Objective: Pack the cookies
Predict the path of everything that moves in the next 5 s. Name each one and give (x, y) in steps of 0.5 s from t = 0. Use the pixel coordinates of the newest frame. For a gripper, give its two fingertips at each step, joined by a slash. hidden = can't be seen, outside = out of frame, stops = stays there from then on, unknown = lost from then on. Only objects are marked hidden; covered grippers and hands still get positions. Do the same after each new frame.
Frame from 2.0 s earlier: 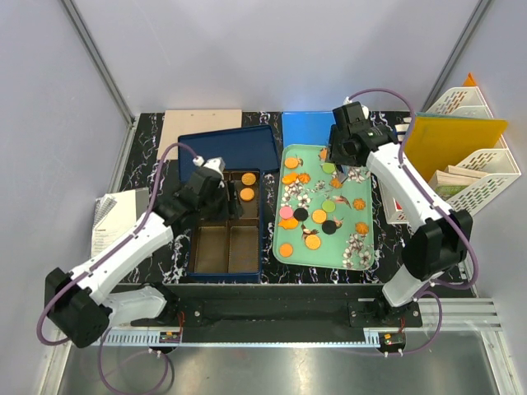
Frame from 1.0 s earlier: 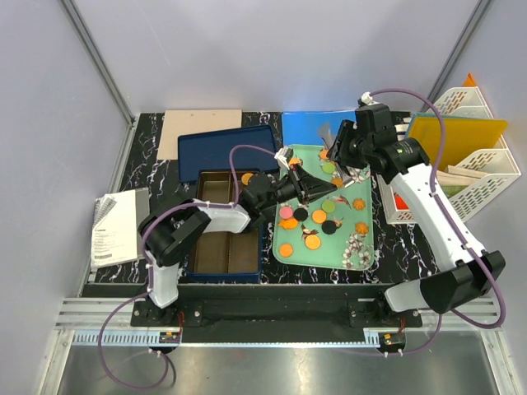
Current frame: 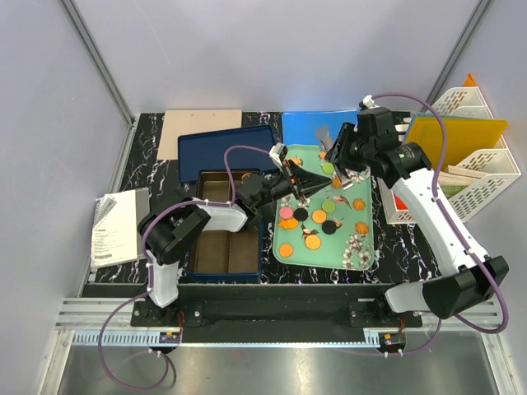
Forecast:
metal tongs: (334, 157) (344, 191) (342, 210) (339, 221) (337, 224) (331, 215) (329, 212) (330, 214) (333, 213) (340, 195) (334, 218)
robot's left gripper: (330, 178)/(330, 178) (298, 207)/(298, 207) (264, 217)/(264, 217) (255, 225)/(256, 225) (252, 227)/(252, 227) (251, 228)/(252, 228) (250, 229)/(251, 229) (248, 231)/(250, 231) stops
robot's right gripper: (327, 157)/(338, 160) (342, 189)/(349, 190) (338, 203)/(344, 203) (337, 214)/(347, 215) (332, 212)/(349, 215) (330, 213)/(351, 219) (325, 215)/(348, 220) (324, 214)/(343, 217) (330, 213)/(339, 215) (336, 193)/(347, 195) (327, 215)/(339, 215)

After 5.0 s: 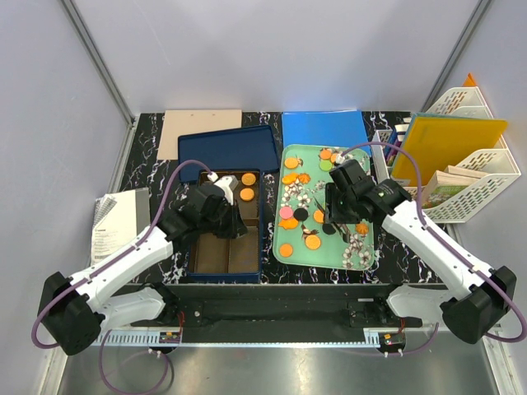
metal tongs: (333, 219) (338, 234) (340, 241) (341, 242) (339, 235) (300, 206) (266, 197) (276, 199) (313, 220) (327, 233) (331, 237)
black round cookie: (329, 227) (329, 227) (329, 227) (329, 227) (326, 218) (283, 189) (246, 187) stops
robot's left gripper: (245, 230)/(247, 230) (243, 235)/(245, 235) (244, 236)/(246, 236) (243, 236)/(245, 236) (242, 232)/(244, 232) (213, 211)/(215, 210) (200, 220)/(204, 219) (202, 221)/(206, 220) (215, 222)/(219, 221) (219, 224)/(222, 224) (219, 225)/(222, 224)
robot's right gripper: (326, 219)/(338, 219) (333, 235)/(347, 235) (335, 243)/(350, 244) (333, 246)/(346, 247) (334, 235)/(343, 236) (295, 201)/(303, 201) (258, 200)/(269, 197) (276, 196)/(293, 192) (312, 229)/(327, 227) (322, 235)/(337, 233) (325, 238)/(340, 237)

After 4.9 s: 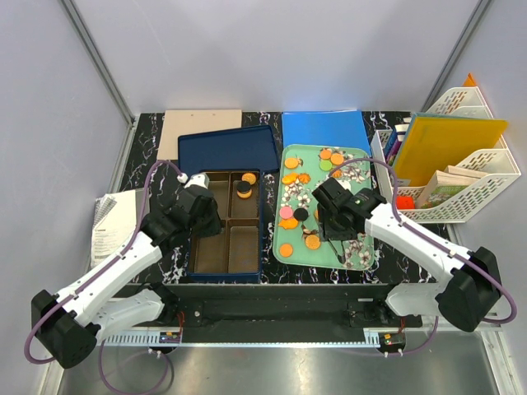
metal tongs: (331, 238) (326, 231) (306, 205) (279, 195) (273, 198) (316, 216) (328, 239) (327, 251) (326, 254) (320, 249) (294, 224)
orange round cookie: (319, 216) (316, 211) (293, 186) (265, 180) (251, 188) stops
orange round cookie: (312, 242) (312, 242) (312, 242) (312, 242) (312, 242) (312, 242) (312, 242) (313, 242) (314, 242) (308, 236) (281, 214)
robot's right gripper: (325, 239)/(340, 238) (323, 236)/(334, 236) (312, 199)/(322, 199) (271, 201)/(279, 199) (267, 198)/(285, 194) (311, 217)/(328, 216) (323, 239)/(338, 239) (324, 256)/(339, 255) (320, 257)/(335, 256) (324, 258)/(335, 257) (318, 231)/(327, 230)

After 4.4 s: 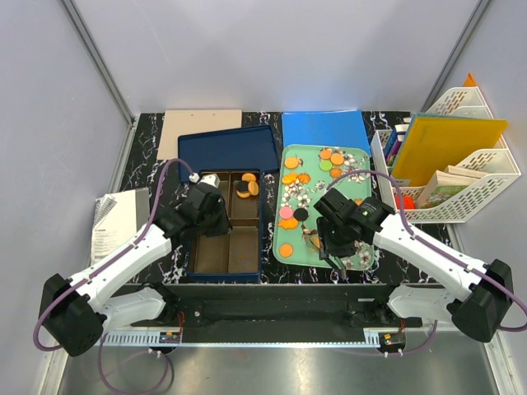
metal tongs: (326, 255) (301, 230) (275, 206) (258, 183) (306, 180) (342, 189) (341, 201) (341, 212) (357, 216) stops
orange round cookie: (315, 241) (288, 219) (261, 197) (237, 178) stops
robot's left gripper: (227, 227)/(231, 227) (227, 227)/(231, 226) (219, 222)/(223, 222) (213, 224)/(217, 224) (213, 226)/(218, 225) (223, 224)/(226, 224) (222, 222)/(226, 221) (222, 222)/(225, 221) (218, 219)/(223, 218) (181, 175)/(205, 159) (166, 166)/(182, 151)
robot's right gripper: (322, 257)/(333, 257) (322, 241)/(332, 240) (280, 199)/(289, 198) (250, 187)/(267, 183) (298, 173)/(306, 172) (343, 189)/(347, 190) (341, 191)/(356, 195) (336, 188)/(355, 192) (323, 179)/(341, 184) (294, 170)/(310, 173) (286, 168)/(301, 171)

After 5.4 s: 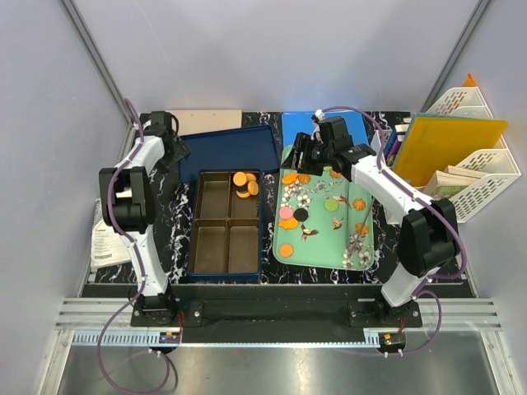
dark blue tin lid: (228, 153) (225, 150) (221, 147) (219, 144) (227, 138) (235, 132) (240, 128) (242, 130) (242, 131) (245, 135) (251, 135)
robot's left gripper: (168, 170)/(183, 158) (172, 175)/(181, 169) (177, 175)/(177, 175) (180, 175)/(180, 175) (184, 156)/(184, 156) (190, 147)/(190, 147) (200, 143)/(200, 143) (202, 152)/(202, 152) (206, 152)/(206, 152) (205, 150)/(210, 146) (203, 159)/(208, 156)
robot's right gripper: (283, 167)/(297, 170) (283, 167)/(297, 170) (284, 166)/(298, 170) (284, 165)/(298, 169) (277, 143)/(289, 149) (265, 140)/(275, 150) (260, 143)/(269, 156) (256, 135)/(262, 148) (256, 143)/(258, 148) (259, 145)/(261, 150) (262, 134)/(264, 137)

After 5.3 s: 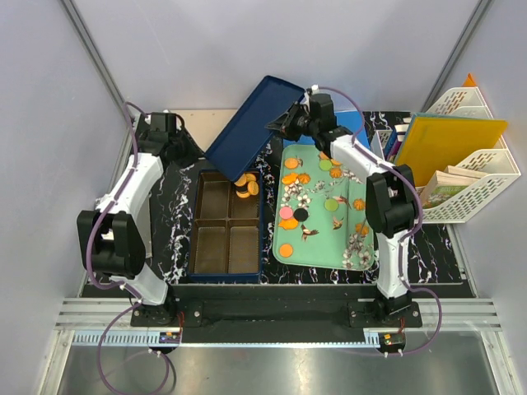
dark blue tin lid: (254, 128) (271, 118) (283, 119) (296, 130) (311, 155) (322, 164) (318, 173) (318, 177) (319, 174) (318, 165) (301, 140)
robot's left gripper: (198, 158)/(203, 154) (196, 157)/(201, 152) (205, 153)/(214, 144) (227, 143)/(231, 134) (237, 136)/(239, 126) (244, 142)/(245, 126) (260, 148)/(267, 133) (264, 156)/(270, 146) (271, 156)/(272, 153) (272, 153)/(272, 152) (253, 133)/(253, 132)
robot's right gripper: (267, 128)/(269, 129) (280, 123)/(282, 123) (290, 127)/(292, 127) (305, 142)/(309, 140) (325, 162)/(327, 160) (324, 170)/(326, 168) (319, 177)/(321, 175) (315, 180)/(316, 178) (314, 183)/(315, 181) (308, 190)/(319, 174) (304, 177)/(329, 157)

